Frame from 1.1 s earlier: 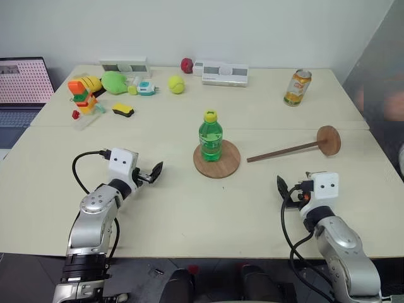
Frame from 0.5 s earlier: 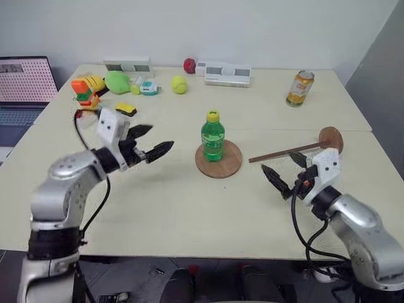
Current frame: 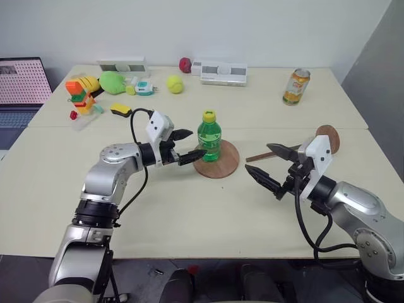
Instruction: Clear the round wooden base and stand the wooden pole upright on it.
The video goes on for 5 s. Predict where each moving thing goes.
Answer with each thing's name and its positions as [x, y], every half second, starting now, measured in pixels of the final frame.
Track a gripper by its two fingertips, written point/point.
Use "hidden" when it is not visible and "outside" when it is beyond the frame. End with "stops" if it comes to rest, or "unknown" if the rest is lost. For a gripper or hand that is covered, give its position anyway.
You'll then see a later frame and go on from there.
green soda bottle: [210, 137] [211, 137] [204, 136] [162, 131] [121, 126] [96, 123] [94, 124] [90, 128] [87, 130] [89, 130] [89, 128]
wooden pole with round top: [306, 145] [306, 145] [306, 145] [307, 145] [308, 146] [308, 146] [306, 146] [302, 144] [299, 142] [301, 142] [272, 106]
left gripper: [207, 151]/[193, 133] [215, 148]/[203, 131] [214, 145]/[203, 130] [176, 135]/[160, 126] [137, 126]/[118, 121] [113, 120]/[89, 119] [130, 136]/[97, 133] [181, 157]/[161, 140] [223, 175]/[212, 146] [221, 178]/[211, 149] [203, 179]/[185, 156]
right gripper: [245, 165]/[266, 145] [243, 167]/[264, 146] [242, 167]/[263, 148] [238, 168]/[258, 147] [233, 168]/[253, 147] [238, 171]/[257, 152] [265, 172]/[285, 165] [281, 147]/[299, 143] [295, 127]/[310, 126] [298, 131]/[311, 129] [260, 99]/[269, 98]

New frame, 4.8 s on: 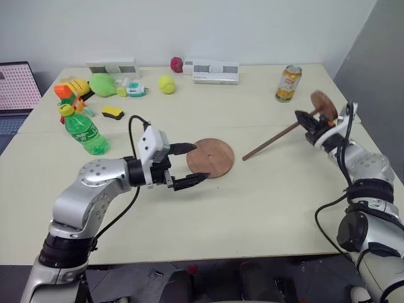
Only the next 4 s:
green soda bottle: [84, 130] [95, 125] [96, 125] [96, 125] [94, 126] stops
wooden pole with round top: [303, 121] [241, 91] [243, 93] [247, 95] [240, 95] [227, 98] [219, 100] [213, 97] [215, 98]
left gripper: [211, 174]/[198, 147] [195, 184]/[173, 166] [196, 184]/[173, 167] [193, 178]/[169, 160] [192, 178]/[169, 161] [192, 180]/[169, 163] [195, 182]/[172, 166] [197, 181]/[173, 165] [191, 179]/[170, 161]
right gripper: [295, 111]/[304, 112] [226, 88]/[233, 86] [230, 92]/[236, 90] [233, 95]/[239, 92] [226, 97]/[232, 94] [213, 102]/[218, 98] [205, 104]/[210, 100] [204, 115]/[213, 106] [219, 126]/[234, 109]

